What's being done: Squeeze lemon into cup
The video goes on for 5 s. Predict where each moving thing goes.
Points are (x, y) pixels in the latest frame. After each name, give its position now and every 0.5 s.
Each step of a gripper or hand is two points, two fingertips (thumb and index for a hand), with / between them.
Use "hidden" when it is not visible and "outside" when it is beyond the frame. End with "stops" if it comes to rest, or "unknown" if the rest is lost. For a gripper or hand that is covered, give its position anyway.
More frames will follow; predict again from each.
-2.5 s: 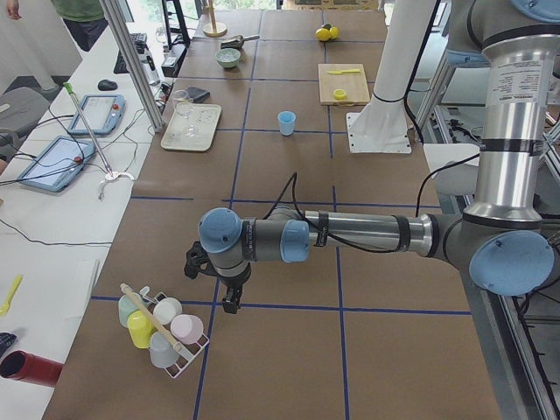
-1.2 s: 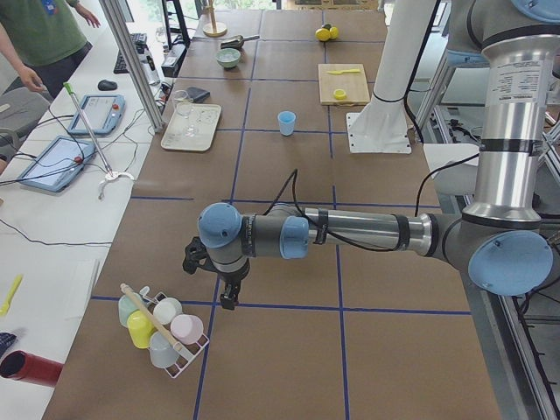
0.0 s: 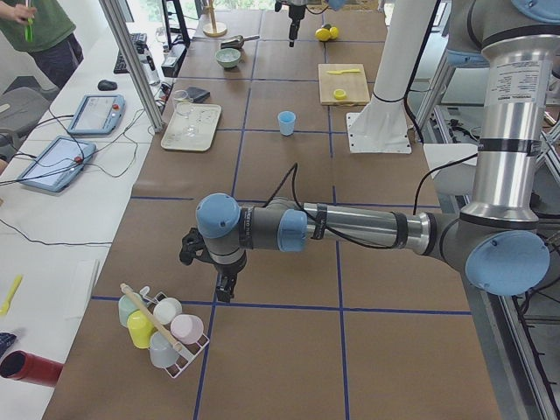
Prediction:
robot's right gripper: (290, 48)/(293, 40) (315, 67)/(317, 59) (327, 85)/(328, 76) (332, 94)/(332, 84) (336, 99)/(336, 88) (339, 100)/(339, 89) (340, 100)/(340, 90) (340, 101)/(340, 90) (339, 100)/(340, 93) (339, 99)/(339, 92) (338, 95)/(338, 90)

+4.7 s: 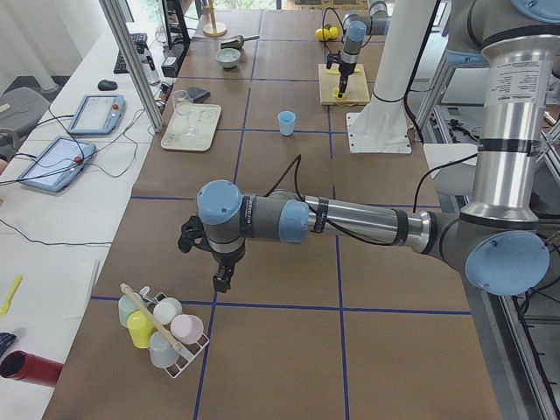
yellow lemon slice: (339, 92) (335, 88) (331, 84) (319, 85) (299, 90) (284, 98) (279, 109) (281, 112) (283, 115) (284, 117) hidden
hand on the right: outside outside outside outside outside outside outside outside outside (59, 4)/(56, 10) (73, 5)/(74, 13)
robot's left gripper: (227, 286)/(239, 256) (226, 284)/(238, 255) (226, 284)/(238, 254) (227, 285)/(239, 255) (228, 285)/(239, 255) (228, 286)/(239, 256) (227, 286)/(239, 256) (227, 286)/(239, 256) (227, 286)/(239, 256) (227, 285)/(238, 255) (220, 269)/(230, 240)
robot's right gripper: (339, 99)/(339, 92) (337, 93)/(338, 88) (332, 90)/(333, 85) (319, 87)/(321, 83) (297, 95)/(300, 90) (283, 106)/(286, 102) (279, 118)/(283, 113) (283, 120)/(287, 115) (284, 121)/(288, 114) (284, 120)/(290, 109) (284, 100)/(290, 89)

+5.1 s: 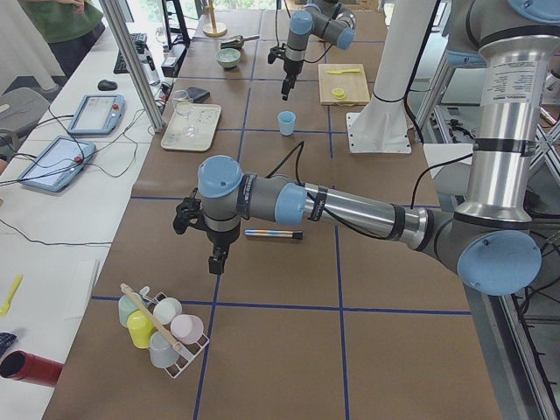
steel muddler with black tip: (274, 234) (274, 234) (274, 234) (274, 234) (274, 234) (274, 234) (274, 230) (273, 225) (263, 217) (233, 195) (222, 150)
robot's left gripper: (220, 265)/(230, 236) (236, 230)/(242, 206) (254, 225)/(258, 203) (262, 238)/(267, 217) (263, 242)/(267, 221) (263, 246)/(267, 225) (263, 245)/(267, 228) (263, 237)/(265, 231) (256, 219)/(257, 213) (212, 192)/(214, 186) (211, 151)/(214, 146)
robot's right gripper: (283, 94)/(289, 83) (270, 66)/(272, 54) (261, 43)/(261, 31) (260, 33)/(260, 23) stops

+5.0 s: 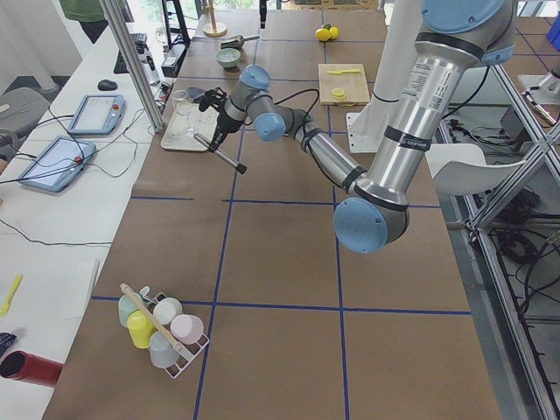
steel muddler with black tip: (220, 153) (236, 120) (251, 89) (260, 76) (271, 80) (277, 87) (280, 93) (283, 97) stops
robot's left gripper: (210, 155)/(213, 150) (222, 114)/(226, 109) (243, 84)/(246, 79) (252, 70)/(255, 64) (267, 79)/(270, 74) (273, 85)/(277, 81) (275, 87)/(278, 83) (277, 94)/(280, 90) (279, 100)/(282, 96) (279, 102)/(283, 98) (279, 91)/(282, 88)

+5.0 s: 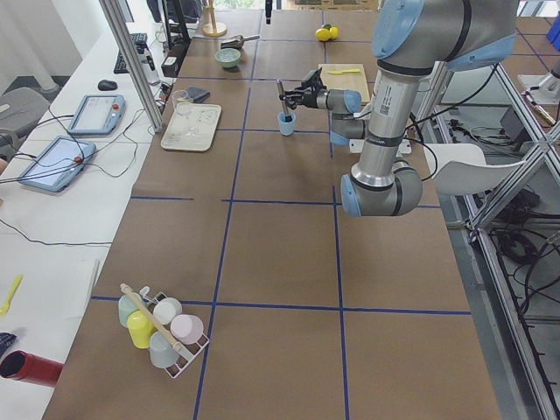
steel muddler with black tip: (284, 102) (278, 76) (265, 82) (255, 97) (248, 120) (251, 142) (260, 163) (273, 183) (273, 198) (271, 211) (270, 223)
robot's left gripper: (279, 94)/(282, 90) (274, 71)/(278, 68) (261, 73)/(266, 69) (241, 90)/(246, 88) (237, 121)/(242, 118) (242, 154)/(247, 150) (261, 172)/(264, 168) (265, 192)/(266, 187) (264, 211)/(264, 206) (260, 221)/(261, 216) (260, 224)/(261, 217)
robot's right gripper: (268, 25)/(269, 16) (269, 17)/(269, 9) (273, 8)/(272, 0) stops

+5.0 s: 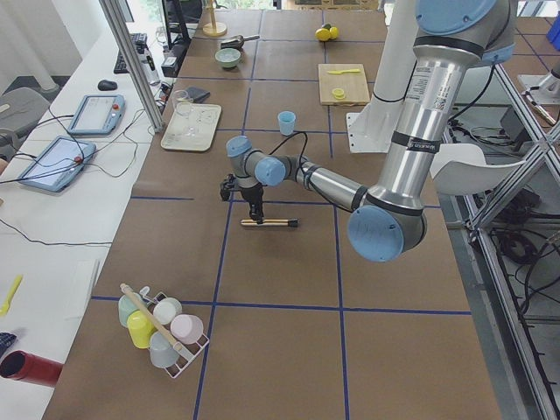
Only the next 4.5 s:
robot's left gripper: (260, 224)/(261, 218) (255, 224)/(257, 208) (221, 217)/(228, 198) (203, 246)/(216, 221) (228, 300)/(240, 270) (236, 316)/(246, 284) stops

